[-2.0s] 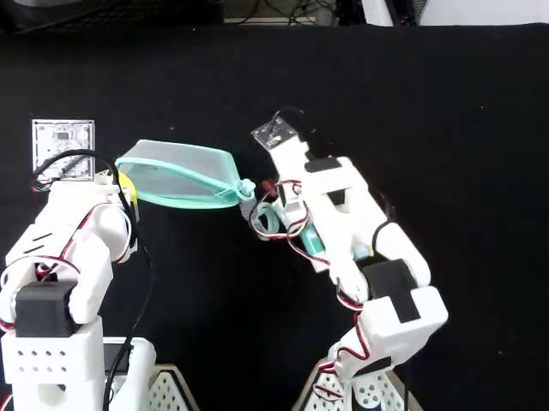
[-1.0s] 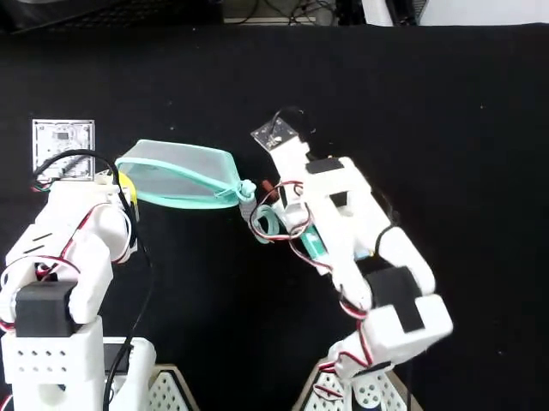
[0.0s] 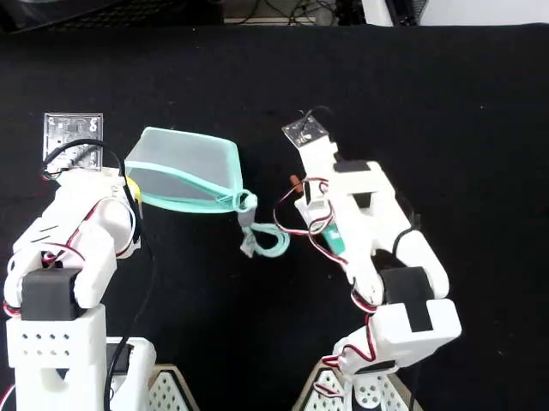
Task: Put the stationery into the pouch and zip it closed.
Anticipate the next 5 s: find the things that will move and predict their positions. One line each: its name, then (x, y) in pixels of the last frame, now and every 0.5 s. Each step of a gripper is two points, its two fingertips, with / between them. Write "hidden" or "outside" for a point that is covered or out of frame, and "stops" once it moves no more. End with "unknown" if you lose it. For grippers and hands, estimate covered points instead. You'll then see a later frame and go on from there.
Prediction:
green glue stick: (330, 234) (332, 236) (334, 239) (333, 241) (335, 248) (329, 274) (322, 300) (320, 305) (316, 299) hidden (291, 213)
right gripper: (311, 219)/(335, 210) (313, 220)/(336, 211) (314, 221)/(336, 213) (314, 224)/(335, 215) (315, 231)/(336, 222) (305, 257)/(326, 246) (295, 284)/(316, 271) (293, 289)/(313, 276) (289, 284)/(310, 271) (304, 271)/(328, 255) (261, 205)/(287, 187)

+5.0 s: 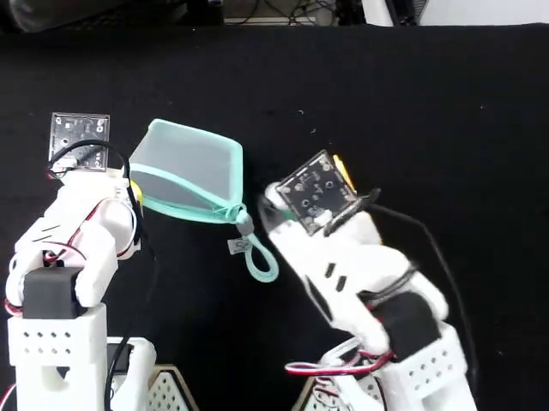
mint mesh zipper pouch: (186, 172) (186, 172) (175, 164) (170, 161) (165, 163) (144, 152) (150, 150) (156, 147) stops
green glue stick: (291, 213) (212, 200) (189, 193) (176, 190) (173, 169) (162, 142) (233, 170) (305, 198) (309, 220) stops
left gripper: (124, 183)/(132, 183) (124, 183)/(132, 183) (122, 183)/(131, 183) (122, 183)/(130, 183) (115, 184)/(124, 184) (113, 184)/(124, 184) (121, 183)/(142, 186) (129, 182)/(160, 187) (154, 205)/(189, 214) (160, 199)/(195, 211) (163, 192)/(198, 203)
right gripper: (261, 205)/(287, 187) (175, 197)/(194, 169) (152, 187)/(171, 161) (141, 185)/(159, 160) (142, 160)/(161, 139) (135, 134)/(154, 114) (208, 160)/(232, 145) (281, 186)/(311, 176) (287, 211)/(316, 201) stops

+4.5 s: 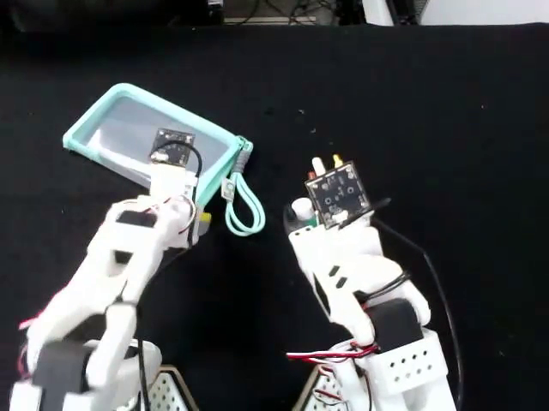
mint mesh zipper pouch: (156, 147) (155, 145) (154, 142) (149, 134) (145, 129) (143, 126) (141, 123) (136, 119) (129, 115) stops
left gripper: (160, 199)/(195, 211) (163, 192)/(198, 203) (166, 185)/(201, 195) (166, 178)/(188, 183) (164, 175)/(179, 177) (161, 174)/(173, 176) (157, 173)/(167, 175) (149, 170)/(157, 172) (138, 166)/(147, 167) (133, 165)/(142, 166) (126, 164)/(134, 165)

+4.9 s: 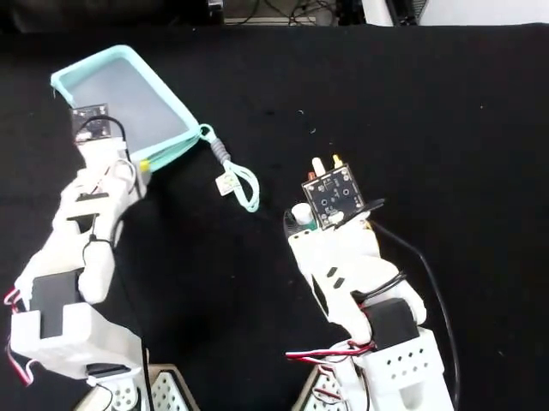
mint mesh zipper pouch: (125, 114) (126, 123) (128, 133) (129, 142) (126, 144) (123, 145) (120, 146) (137, 162) (134, 161) (184, 182) (191, 178)
green glue stick: (309, 225) (309, 226) (309, 226) (309, 227) (309, 227) (309, 227) (309, 227) (309, 227) (309, 227) (328, 183) (263, 145)
left gripper: (130, 164)/(138, 165) (110, 162)/(119, 162) (91, 160)/(99, 160) (71, 158)/(80, 157) (66, 146)/(75, 145) (61, 135)/(69, 133) (56, 124)/(64, 122) (81, 140)/(89, 138) (73, 141)/(81, 140) (131, 155)/(139, 155) (139, 148)/(148, 147)
right gripper: (287, 216)/(316, 206) (287, 216)/(316, 207) (287, 217)/(316, 207) (287, 218)/(316, 208) (287, 218)/(316, 208) (287, 218)/(316, 208) (287, 218)/(316, 208) (287, 218)/(316, 208) (287, 218)/(316, 208) (302, 165)/(331, 152) (234, 127)/(263, 110)

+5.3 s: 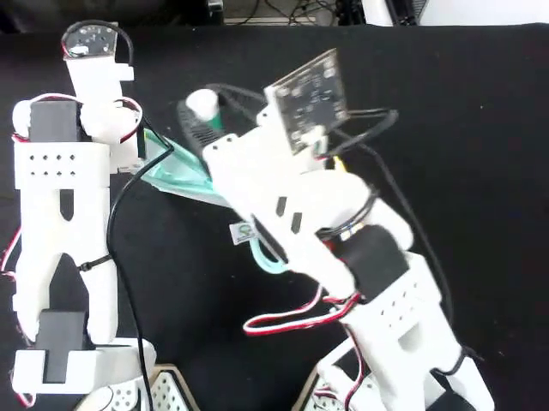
mint mesh zipper pouch: (189, 171) (189, 170) (189, 168) (188, 163) (190, 163) (190, 160) (190, 161) (190, 161) (190, 164) stops
green glue stick: (212, 124) (197, 139) (187, 147) (195, 135) (200, 150) (204, 150) hidden hidden hidden hidden hidden
left gripper: (136, 140)/(145, 140) (136, 139)/(145, 139) (136, 139)/(144, 138) (136, 138)/(145, 137) (139, 135)/(148, 135) (140, 129)/(148, 128) (140, 129)/(148, 128) (140, 129)/(148, 129) (139, 131)/(148, 131) stops
right gripper: (181, 105)/(210, 86) (167, 121)/(193, 100) (157, 129)/(181, 108) (164, 119)/(187, 101) (174, 140)/(199, 118) (183, 140)/(214, 123) (183, 140)/(215, 122) (194, 143)/(226, 126) (247, 163)/(278, 150) (301, 182)/(329, 175) (307, 188)/(327, 183)

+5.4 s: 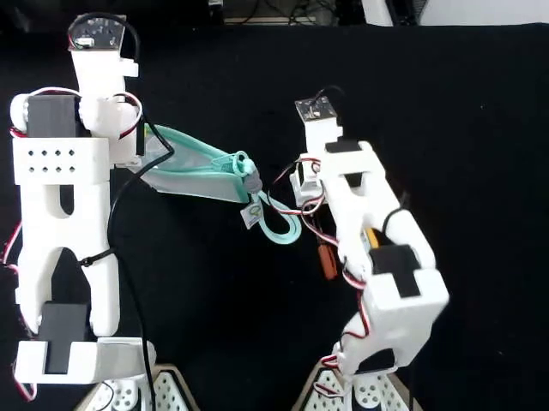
brown-capped pen: (319, 227) (332, 283) (332, 283) (332, 282) (331, 281) (317, 255) (294, 212) (270, 169) (202, 143) (199, 141) (192, 165)
right gripper: (305, 188)/(316, 185) (306, 245)/(322, 240) (307, 244)/(321, 238) (308, 243)/(320, 238) (309, 243)/(319, 237) (299, 221)/(311, 214) (282, 185)/(297, 175) (265, 150)/(283, 136) (195, 127)/(212, 108) (194, 106)/(214, 96) (172, 155)/(187, 138)

